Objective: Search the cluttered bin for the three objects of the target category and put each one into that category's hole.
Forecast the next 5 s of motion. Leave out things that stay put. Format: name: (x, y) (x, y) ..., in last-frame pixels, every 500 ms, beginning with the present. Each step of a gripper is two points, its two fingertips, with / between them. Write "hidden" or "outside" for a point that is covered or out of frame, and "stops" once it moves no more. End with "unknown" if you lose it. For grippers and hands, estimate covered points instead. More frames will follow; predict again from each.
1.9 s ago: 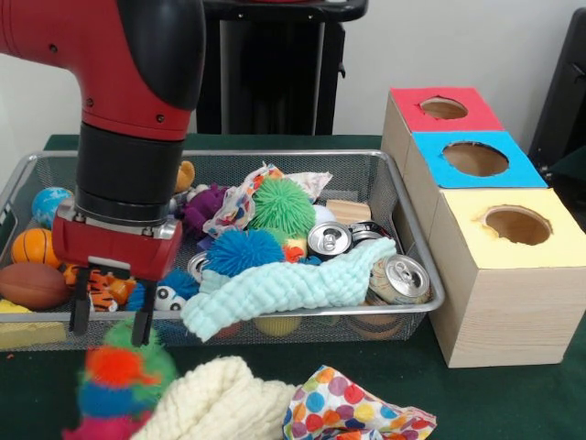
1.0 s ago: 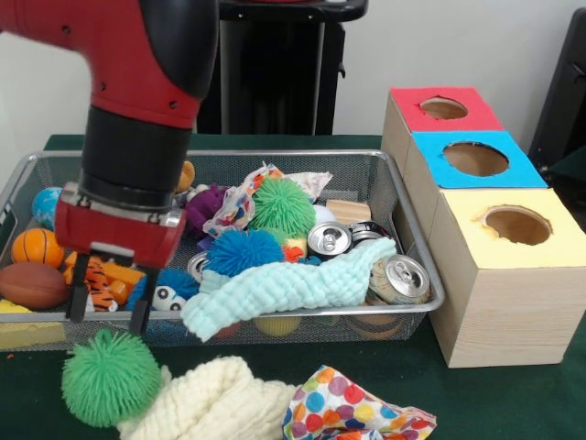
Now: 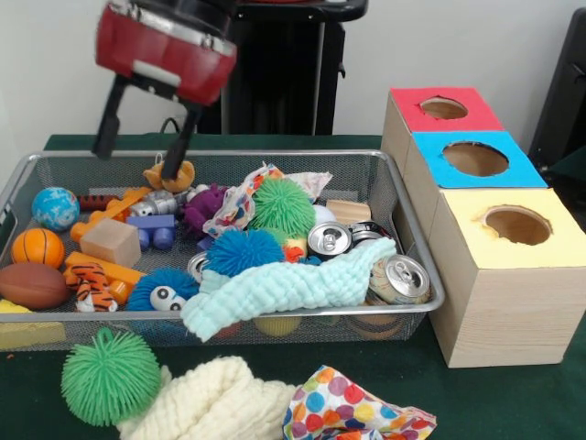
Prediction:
gripper: (149, 169)/(99, 152) (107, 129)/(60, 111) (110, 132)/(63, 115) (114, 136)/(67, 119) (110, 136)/(64, 119) (149, 149)/(103, 133) (219, 178)/(176, 165) (229, 189)/(187, 176) (227, 192)/(185, 179) (231, 203)/(191, 190) (260, 226)/(222, 214)

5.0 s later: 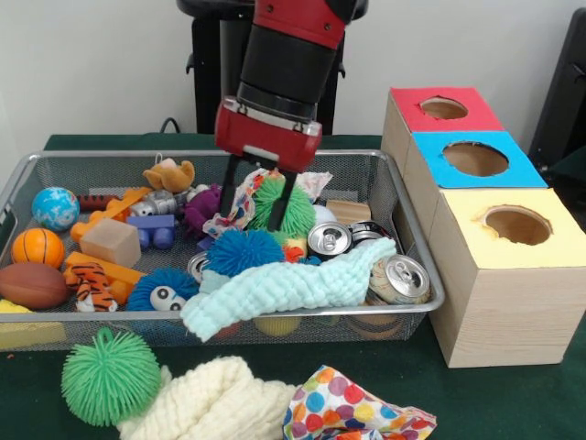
blue spiky ball: (244, 258) (244, 258) (243, 258) (243, 258) (243, 257) (241, 257) (238, 257) (236, 257) (233, 256) (233, 253) (221, 221)
beige soda can: (207, 269) (207, 269) (207, 269) (207, 269) (205, 268) (201, 268) (199, 268) (197, 267) (191, 267) stops
gripper: (260, 226)/(222, 214) (285, 243)/(250, 234) (278, 249)/(244, 239) (262, 248)/(228, 236) (259, 243)/(227, 231) (256, 253)/(224, 240) (252, 253)/(220, 240) (248, 252)/(224, 243) (234, 248)/(234, 248) (234, 246)/(234, 246) (233, 192)/(233, 192)

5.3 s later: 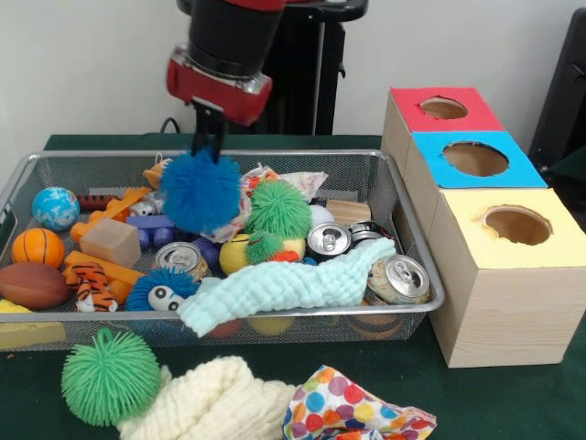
blue spiky ball: (201, 192) (147, 180) (144, 179) (144, 178) (146, 178) (144, 170) (140, 161) (142, 160) (144, 159) (144, 159) (135, 157)
gripper: (197, 161)/(197, 161) (145, 144)/(145, 144) (140, 141)/(140, 141) (140, 141)/(140, 141) (142, 141)/(142, 141) (140, 133)/(140, 133) (136, 124)/(136, 124) (139, 124)/(139, 124) (140, 124)/(140, 124) (140, 124)/(140, 124) (133, 122)/(133, 122)

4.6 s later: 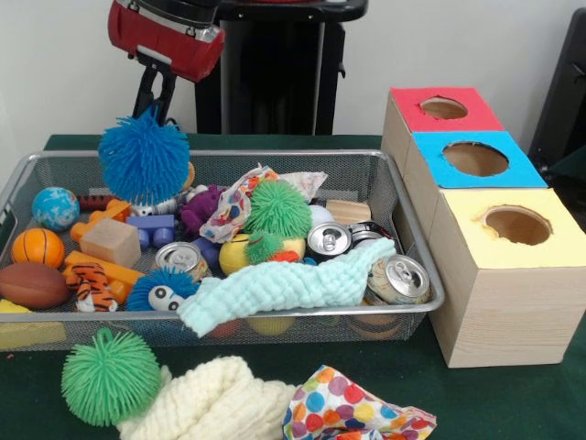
blue spiky ball: (144, 159) (133, 157) (112, 157) (95, 158) (94, 160) (95, 162) (96, 163) (90, 161) (76, 159) (64, 157) (62, 161)
gripper: (140, 124)/(140, 124) (131, 122)/(131, 122) (104, 120)/(104, 120) (91, 122)/(91, 122) (90, 124)/(90, 124) (91, 125)/(91, 125) (92, 126)/(92, 126) (88, 126)/(88, 126) (73, 123)/(73, 123) (58, 120)/(58, 120) (56, 125)/(56, 125)

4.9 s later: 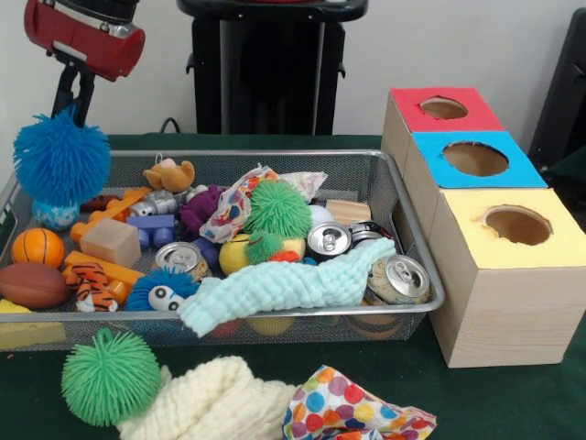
blue spiky ball: (61, 159) (64, 166) (143, 244) (165, 235) stops
wooden cube: (111, 243) (111, 243) (107, 241) (107, 242) (107, 242) (107, 242) (107, 242) (107, 242) (107, 243) (98, 248) (85, 254)
long orange building block: (104, 277) (104, 277) (102, 276) (102, 276) (102, 276) (102, 276) (102, 276) (102, 276) (102, 276) (99, 280) (96, 286)
striped tiger toy: (92, 289) (92, 289) (78, 297) (78, 297) (78, 297) (78, 297) (78, 297) (78, 297) (78, 297) (76, 298) (72, 302)
gripper: (57, 124)/(57, 124) (59, 131)/(59, 131) (82, 141)/(45, 124) (74, 138)/(38, 122) (70, 131)/(34, 114) (79, 134)/(42, 118) (103, 149)/(66, 134) (110, 184)/(74, 172) (131, 236)/(99, 226) (125, 249)/(93, 241) (107, 252)/(73, 246)

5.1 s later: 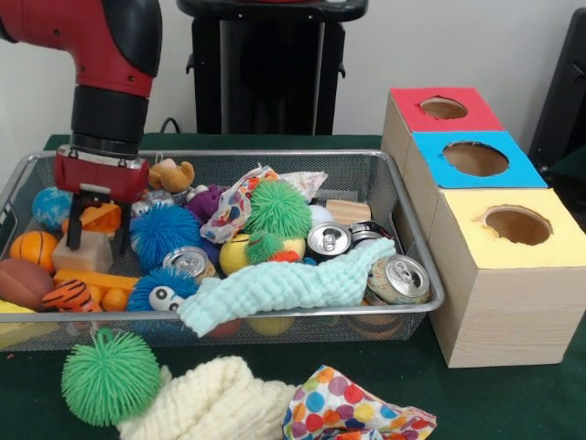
blue spiky toy with eyes: (164, 296) (164, 296) (165, 297) (164, 298) (164, 297) (164, 297) (179, 293) (179, 290) (160, 294) stops
wooden cube: (82, 255) (88, 249) (87, 252) (86, 254) (86, 254) (86, 253) (87, 248) stops
long orange building block: (95, 287) (95, 287) (93, 288) (92, 288) (94, 287) (95, 287) (101, 285) (106, 280) stops
striped tiger toy: (71, 302) (71, 304) (74, 312) (75, 316) (80, 314) (86, 312) stops
beige soda can: (190, 268) (191, 268) (192, 268) (192, 269) (193, 269) (194, 269) (206, 266) (214, 266) (206, 270) stops
gripper: (107, 254)/(72, 248) (101, 270)/(65, 266) (122, 301)/(86, 302) (121, 312)/(85, 314) (123, 318)/(88, 322) (113, 326)/(112, 326) (138, 328)/(138, 328) (178, 283)/(178, 283) (169, 189)/(169, 189) (155, 147)/(155, 147) (124, 142)/(124, 142)

